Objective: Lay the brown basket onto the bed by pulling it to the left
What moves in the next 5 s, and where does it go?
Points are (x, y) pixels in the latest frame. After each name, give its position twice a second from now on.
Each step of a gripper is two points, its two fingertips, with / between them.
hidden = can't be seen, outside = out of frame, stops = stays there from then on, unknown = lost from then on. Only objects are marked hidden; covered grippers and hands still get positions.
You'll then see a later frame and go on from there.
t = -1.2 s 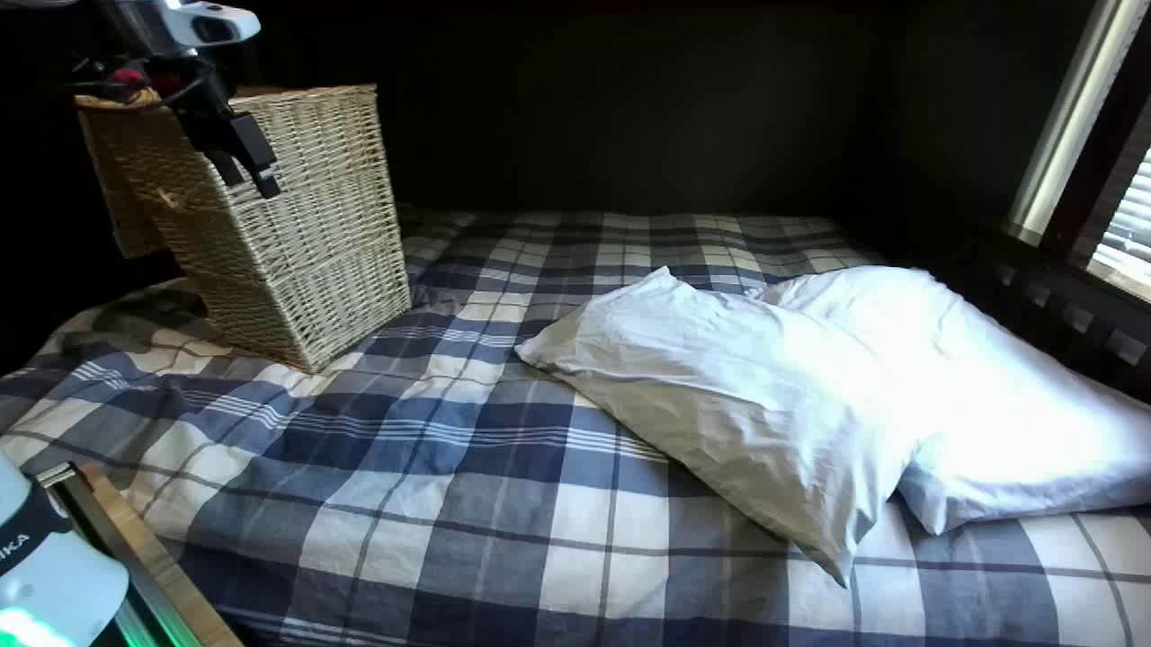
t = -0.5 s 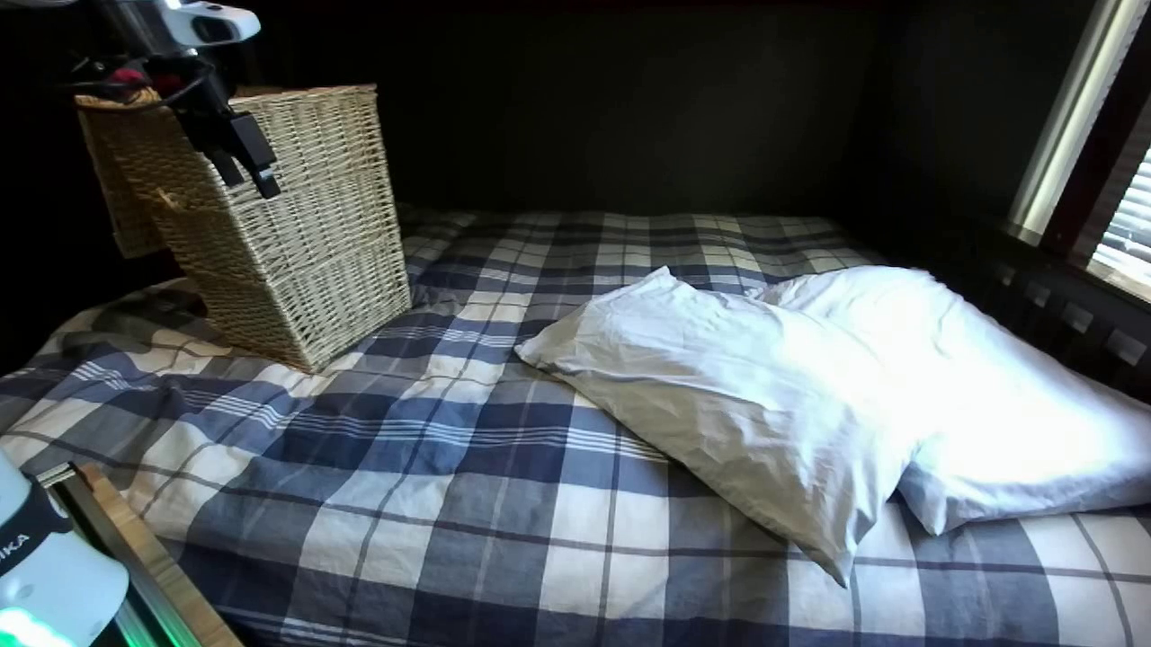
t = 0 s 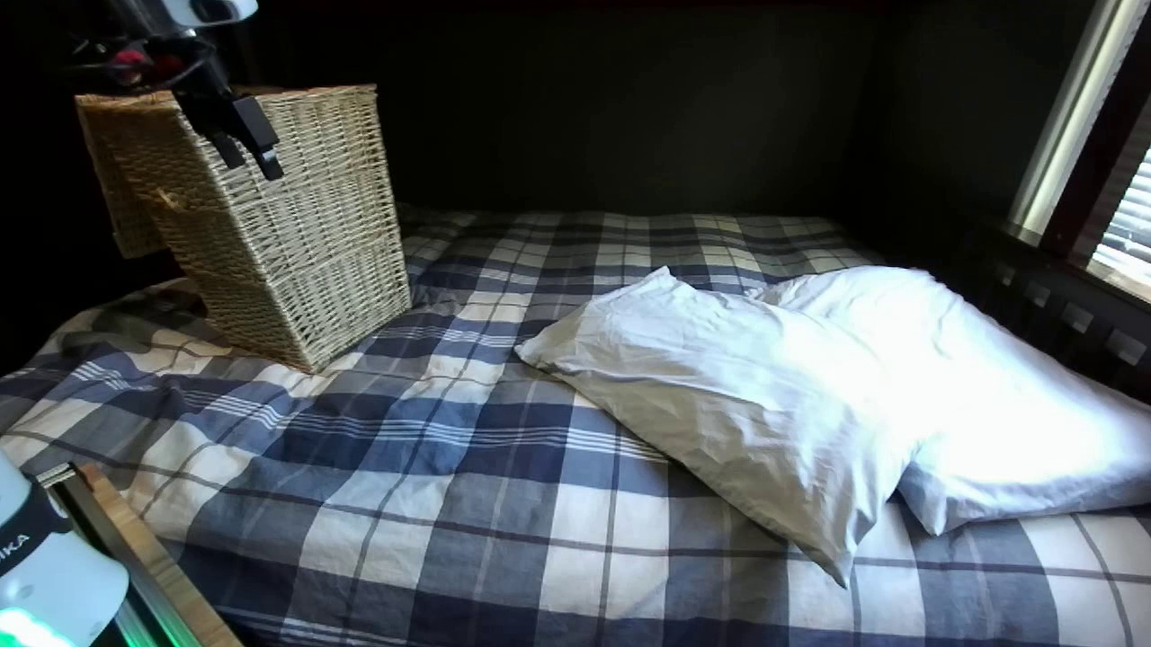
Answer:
brown wicker basket: (259, 216) (259, 216) (259, 216) (259, 216) (259, 216) (259, 216) (261, 216) (268, 215) (288, 209) (324, 209) (398, 264)
gripper: (277, 177)/(240, 168) (284, 106)/(245, 95) (256, 75)/(218, 60) (241, 80)/(210, 62) (251, 87)/(220, 73) (267, 111)/(236, 98) (286, 121)/(256, 110) (307, 133)/(279, 123) (364, 163)/(335, 155) (422, 204)/(392, 199) (476, 201)/(444, 192)

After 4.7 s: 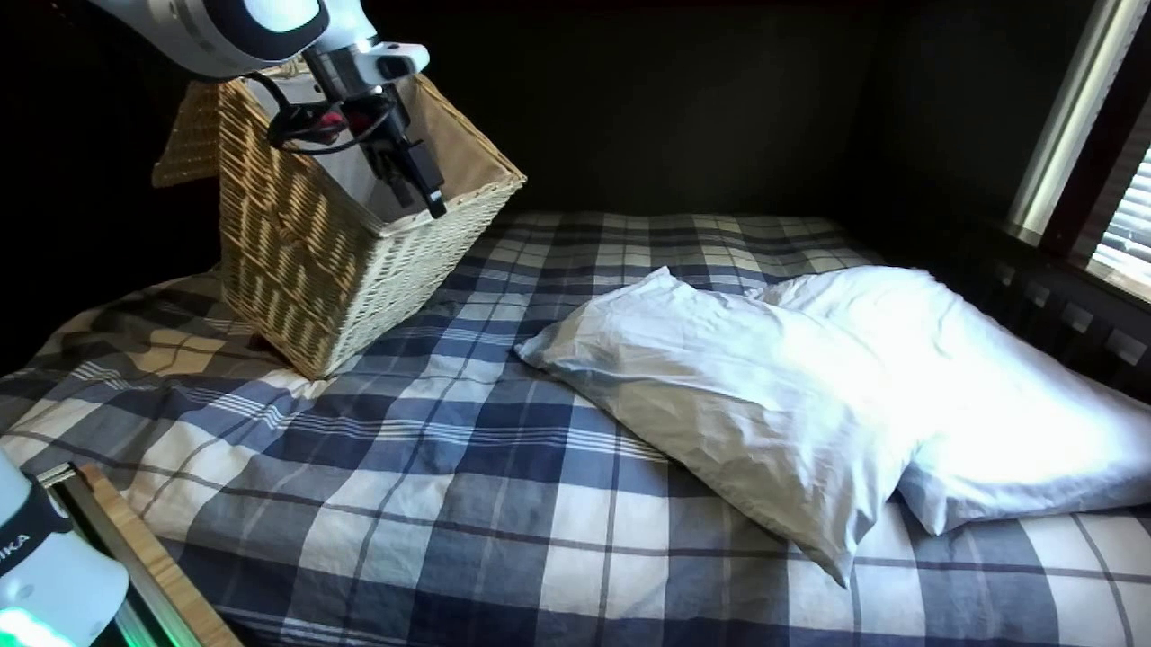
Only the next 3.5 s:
brown wicker basket: (338, 210) (428, 291) stops
gripper: (440, 215)/(409, 207) (491, 197)/(462, 189) (438, 216)/(412, 208) (377, 131)/(335, 124) (345, 121)/(297, 113) stops

